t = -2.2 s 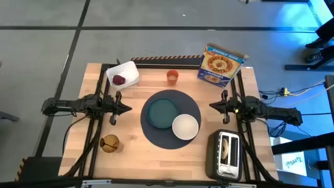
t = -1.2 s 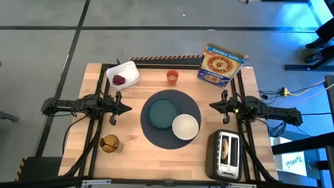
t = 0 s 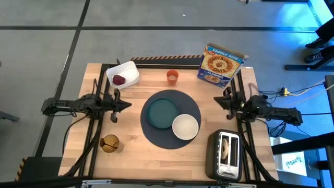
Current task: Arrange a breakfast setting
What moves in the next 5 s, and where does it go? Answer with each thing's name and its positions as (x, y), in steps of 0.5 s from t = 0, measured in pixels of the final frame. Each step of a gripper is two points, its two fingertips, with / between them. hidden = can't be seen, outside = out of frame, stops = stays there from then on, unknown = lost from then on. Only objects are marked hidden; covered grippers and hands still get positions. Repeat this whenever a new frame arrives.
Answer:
cereal box: (220, 65) (220, 65) (220, 65) (220, 65) (220, 65) (220, 65) (219, 65) (217, 65) (210, 68) (202, 70) (194, 73)
robot's left gripper: (132, 104)/(132, 104) (124, 90)/(124, 90) (136, 70)/(136, 70) (157, 70)/(157, 70) (157, 68)/(158, 71) (155, 71)/(158, 77) (155, 70)/(157, 76) (155, 70)/(157, 76) (162, 67)/(164, 79) (175, 64)/(176, 78) (172, 70)/(173, 80)
robot's right gripper: (214, 98)/(214, 98) (228, 78)/(228, 78) (236, 54)/(242, 52) (237, 44)/(248, 39) (227, 50)/(235, 45) (224, 54)/(231, 49) (224, 63)/(227, 60) (224, 63)/(224, 63) (226, 65)/(226, 65) (220, 65)/(220, 65) (207, 67)/(207, 67)

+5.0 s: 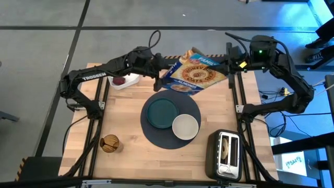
cereal box: (194, 73) (190, 74) (178, 85) (171, 99) (168, 103) (165, 105) (164, 106) (164, 107) stops
robot's left gripper: (172, 70)/(173, 80) (168, 80)/(168, 80) (153, 88)/(153, 88) (147, 90)/(147, 90) (146, 88)/(146, 88) (148, 88)/(148, 88) (149, 90)/(149, 90) (153, 93)/(153, 93) (155, 95)/(155, 95) (156, 95)/(156, 95) (159, 96)/(159, 96)
robot's right gripper: (207, 67)/(207, 67) (207, 63)/(207, 62) (214, 50)/(215, 43) (202, 62)/(204, 55) (202, 66)/(205, 59) (202, 66)/(205, 59) (202, 66)/(205, 59) (199, 68)/(202, 61) (196, 69)/(199, 63) stops

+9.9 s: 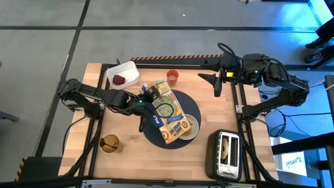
cereal box: (165, 111) (163, 109) (166, 104) (169, 99) (172, 94) (172, 91) (169, 88) (167, 81) (166, 77) (163, 79) (165, 82)
robot's left gripper: (153, 95)/(153, 95) (147, 94)/(147, 94) (144, 93)/(144, 93) (143, 94)/(143, 94) (150, 90)/(150, 90) (147, 95)/(147, 95) (150, 99)/(150, 99) (151, 91)/(151, 91) stops
robot's right gripper: (198, 74)/(201, 67) (201, 69)/(204, 62) (205, 66)/(208, 59) (208, 64)/(213, 58) (214, 68)/(219, 64) (226, 68)/(230, 65) (217, 69)/(221, 64) (218, 78)/(223, 73) (191, 89)/(193, 81) (184, 85)/(185, 78) (192, 84)/(194, 76)

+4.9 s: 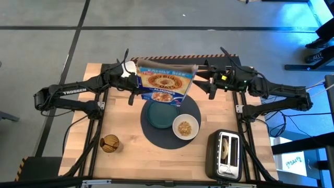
cereal box: (165, 83) (165, 82) (170, 81) (189, 64) (211, 60) (216, 66) (217, 71) stops
robot's left gripper: (153, 91)/(153, 91) (153, 90)/(153, 90) (157, 89)/(157, 91) (156, 81)/(157, 86) (154, 77)/(157, 82) (155, 77)/(157, 82) (155, 78)/(157, 83) (155, 78)/(157, 83) (155, 78)/(157, 83) (163, 73)/(165, 78) (150, 66)/(153, 71)
robot's right gripper: (193, 82)/(195, 75) (183, 86)/(184, 78) (181, 82)/(181, 81) (201, 65)/(201, 65) (223, 62)/(223, 62) (225, 73)/(225, 73) (222, 79)/(222, 79) (222, 76)/(227, 74) (227, 68)/(233, 65) (229, 57)/(233, 54) (211, 66)/(214, 62)

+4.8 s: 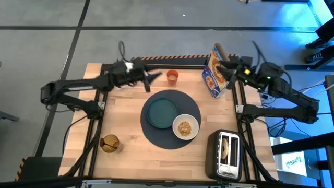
bagel half: (224, 149) (224, 149) (224, 149) (224, 149) (224, 149) hidden hidden hidden (220, 146) (214, 140) (199, 121)
robot's left gripper: (159, 65)/(161, 71) (140, 73)/(144, 77) (143, 74)/(146, 78) (143, 75)/(146, 78) (145, 82)/(148, 86) (147, 84)/(150, 88) (147, 86)/(150, 90) (158, 95)/(160, 100) (172, 111)/(172, 117) (178, 114)/(178, 119) (181, 108)/(179, 113)
robot's right gripper: (216, 66)/(219, 61) (206, 65)/(209, 61) (196, 70)/(199, 66) (196, 108)/(200, 105) (217, 145)/(224, 141) (223, 146)/(230, 144) (225, 143)/(227, 142) (222, 143)/(223, 143) (222, 142)/(222, 142) (217, 134)/(217, 134) (201, 114)/(201, 114)

